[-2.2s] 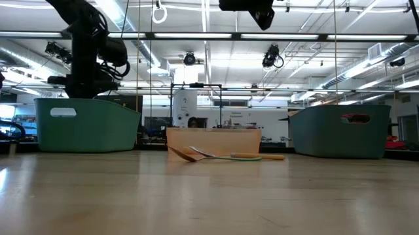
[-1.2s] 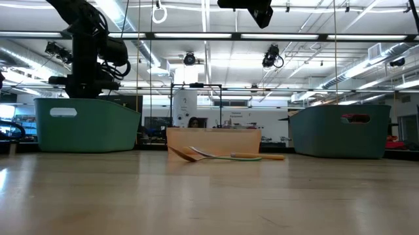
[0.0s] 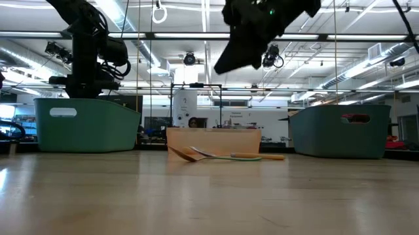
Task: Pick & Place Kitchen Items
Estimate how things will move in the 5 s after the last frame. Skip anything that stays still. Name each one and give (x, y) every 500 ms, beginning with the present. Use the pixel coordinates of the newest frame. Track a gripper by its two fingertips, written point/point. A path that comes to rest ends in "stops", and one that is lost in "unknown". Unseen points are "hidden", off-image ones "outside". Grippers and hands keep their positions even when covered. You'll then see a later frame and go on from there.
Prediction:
wooden-handled spoon: (238, 155) (238, 155) (238, 155) (238, 155) (238, 155) (238, 155) (238, 155) (237, 140) (232, 107) (223, 84) (212, 55)
robot's left gripper: (82, 114)/(85, 115) (83, 114)/(86, 115) (86, 114)/(89, 114) (86, 114)/(89, 114) (87, 114)/(89, 114) (87, 114)/(89, 114) (87, 114)/(90, 114) (87, 114)/(90, 114) (87, 113)/(90, 113) (120, 75)/(122, 74) (136, 31)/(136, 28)
robot's right gripper: (215, 68)/(217, 71) (221, 107)/(224, 108) (225, 136)/(228, 135) (227, 143)/(229, 142) (227, 159)/(229, 158) (229, 162)/(230, 161) (230, 162)/(230, 161) (225, 144)/(226, 143) (219, 106)/(220, 107) (214, 84)/(215, 85) (197, 55)/(198, 57)

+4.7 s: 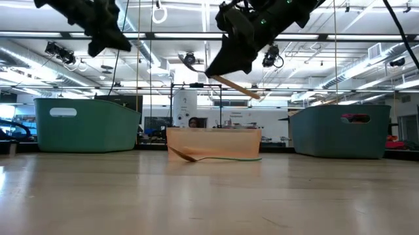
wooden-handled spoon: (219, 78) (208, 40) (207, 16) (207, 1) (210, 1) (211, 1) (211, 1) (210, 2) (210, 4) (207, 7) (185, 13)
robot's left gripper: (130, 51)/(131, 49) (140, 18)/(140, 15) outside outside outside outside outside (217, 3)/outside (219, 2)/outside (217, 12)/(217, 8) (198, 19)/(199, 15)
robot's right gripper: (207, 75)/(208, 77) (198, 35)/(198, 38) outside outside outside outside outside outside outside outside outside

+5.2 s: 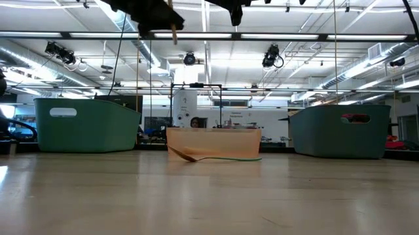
wooden-handled spoon: (172, 16) (139, 27) (123, 42) (106, 56) (98, 65) (100, 76) (95, 88) (90, 95) (89, 95) hidden hidden
robot's left gripper: (183, 24)/(184, 21) (147, 43)/(149, 41) (123, 64)/(126, 64) (98, 78)/(101, 78) (91, 82)/(95, 83) (90, 91)/(93, 92) (89, 102)/(93, 103) (81, 107)/(85, 107) (79, 107)/(83, 108) (81, 107)/(86, 108) (85, 107)/(87, 107)
robot's right gripper: outside (199, 5)/(199, 9) (194, 15)/(194, 20) (196, 25)/(196, 29) (196, 25)/(196, 29) (196, 25)/(196, 29) (196, 25)/(196, 29) (196, 25)/(196, 29) (196, 25)/(196, 30) (196, 25)/(196, 30) (199, 30)/(199, 35)

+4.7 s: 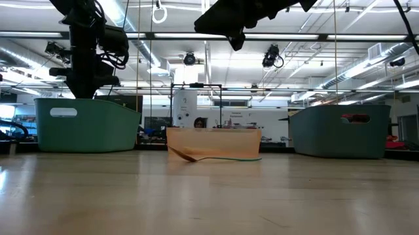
robot's right gripper: (196, 25)/(196, 30) (209, 54)/(209, 58) (209, 97)/(208, 100) (213, 125)/(212, 124) (211, 139)/(210, 137) (210, 139)/(209, 138) (209, 139)/(208, 138) (208, 147)/(207, 146) (210, 156)/(209, 155) (211, 165)/(210, 163) (213, 167)/(213, 167)

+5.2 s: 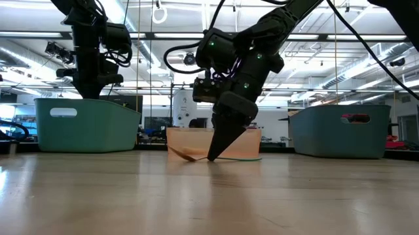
green-handled copper spoon: (213, 157) (215, 157) (217, 148) (204, 104) (196, 57) (196, 23) hidden hidden hidden hidden hidden
robot's left gripper: (92, 106)/(94, 107) (93, 106)/(94, 107) (94, 106)/(96, 106) (95, 106)/(97, 106) (120, 94)/(121, 94) (146, 57)/(146, 57) (167, 2)/(166, 0) outside outside outside outside
robot's right gripper: (214, 167)/(213, 167) (214, 165)/(214, 165) (213, 152)/(213, 152) (199, 108)/(199, 108) (183, 41)/(183, 41) outside outside outside outside outside outside

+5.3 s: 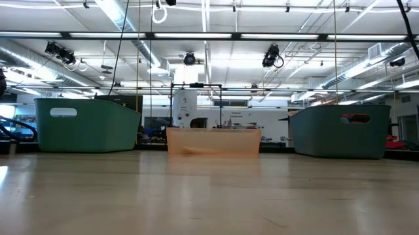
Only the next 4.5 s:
green-handled copper spoon: hidden hidden hidden hidden (115, 29) (109, 45) (102, 61) (97, 74) hidden hidden
robot's left gripper: outside outside outside (147, 1)/(147, 1) (122, 35)/(122, 35) (103, 56)/(103, 56) (96, 77)/(96, 77) (94, 91)/(94, 91) (85, 106)/(85, 106) (87, 109)/(88, 109)

